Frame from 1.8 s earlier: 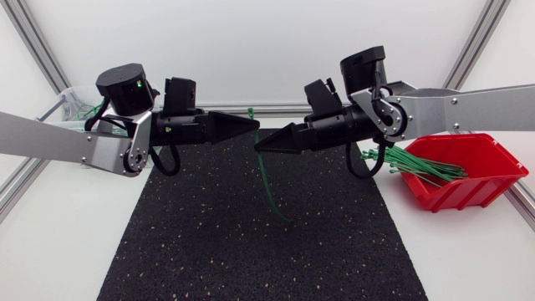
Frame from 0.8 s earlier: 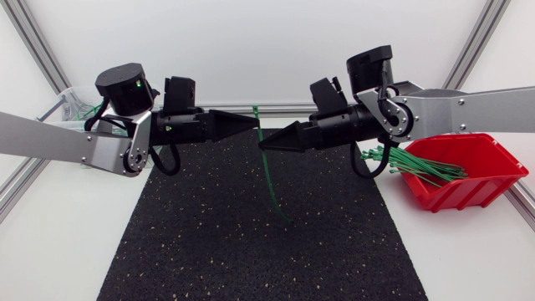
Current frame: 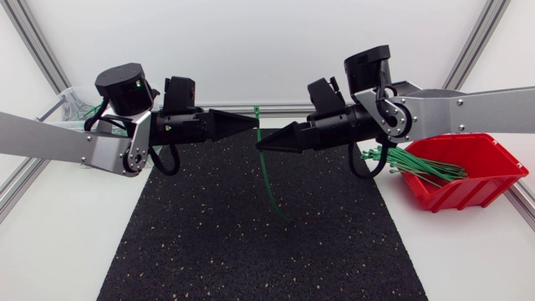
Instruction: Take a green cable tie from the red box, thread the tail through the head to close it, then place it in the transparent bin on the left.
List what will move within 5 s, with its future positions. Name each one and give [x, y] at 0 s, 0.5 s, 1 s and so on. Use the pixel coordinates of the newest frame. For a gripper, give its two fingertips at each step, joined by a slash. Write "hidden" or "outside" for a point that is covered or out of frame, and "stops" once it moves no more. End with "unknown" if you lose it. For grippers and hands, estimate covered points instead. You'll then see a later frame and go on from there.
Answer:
green cable tie: [264, 168] [264, 168] [255, 167] [241, 165] [227, 164] [233, 205] [230, 209] [228, 200] [224, 190] [222, 183] [222, 179]
robot's left gripper: [261, 123]/[261, 123] [261, 123]/[261, 123] [255, 115]/[255, 115] [231, 91]/[231, 91] [221, 95]/[221, 95] [234, 129]/[234, 129] [233, 131]/[233, 131] [230, 126]/[230, 126] [226, 120]/[226, 120] [223, 114]/[223, 114] [222, 113]/[222, 113]
robot's right gripper: [254, 148]/[254, 148] [253, 148]/[253, 148] [254, 154]/[257, 153] [267, 158]/[279, 146] [275, 189]/[292, 160] [298, 221]/[313, 180] [302, 206]/[319, 165] [273, 186]/[279, 143] [261, 212]/[247, 183] [254, 229]/[232, 210] [242, 240]/[220, 228]

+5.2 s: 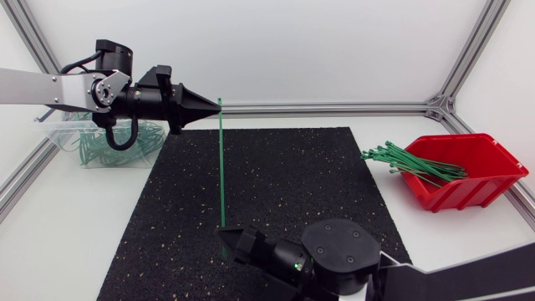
green cable tie: [222, 179] [221, 180] [221, 179] [219, 181] [219, 183] [220, 184] [221, 185] [229, 186] [239, 186] [250, 186] [253, 189]
robot's left gripper: [222, 111]/[222, 111] [222, 113]/[222, 113] [222, 112]/[222, 112] [222, 116]/[222, 116] [222, 116]/[222, 116] [222, 116]/[222, 116] [220, 126]/[220, 126] [219, 143]/[219, 143] [237, 146]/[237, 146] [249, 141]/[249, 141] [249, 157]/[249, 157]
robot's right gripper: [234, 242]/[213, 231] [226, 233]/[213, 226] [225, 231]/[216, 226] [220, 229]/[214, 225] [219, 229]/[214, 227] [216, 227]/[214, 226] [213, 220]/[212, 220] [232, 213]/[232, 213] [257, 220]/[257, 220] [256, 226]/[256, 226] [243, 231]/[243, 231]

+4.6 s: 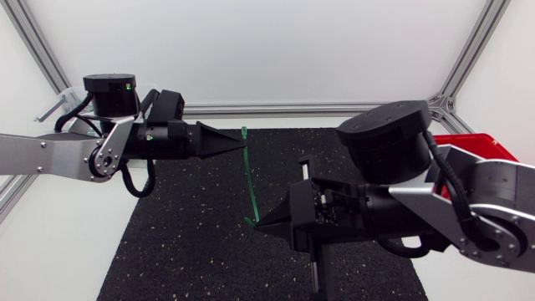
robot's left gripper: [248, 145]/[248, 145] [253, 161]/[253, 161] [259, 155]/[259, 155] [257, 150]/[257, 150] [259, 153]/[259, 153] [258, 154]/[258, 154] [257, 160]/[257, 160] [258, 161]/[258, 161] [257, 155]/[257, 155] stops
robot's right gripper: [253, 230]/[253, 230] [240, 230]/[240, 230] [248, 223]/[248, 223] [248, 212]/[248, 212] [251, 178]/[251, 178] [251, 179]/[251, 179] [251, 176]/[251, 176] [251, 179]/[251, 179] [251, 182]/[251, 182] [249, 184]/[249, 184] [255, 176]/[255, 176]

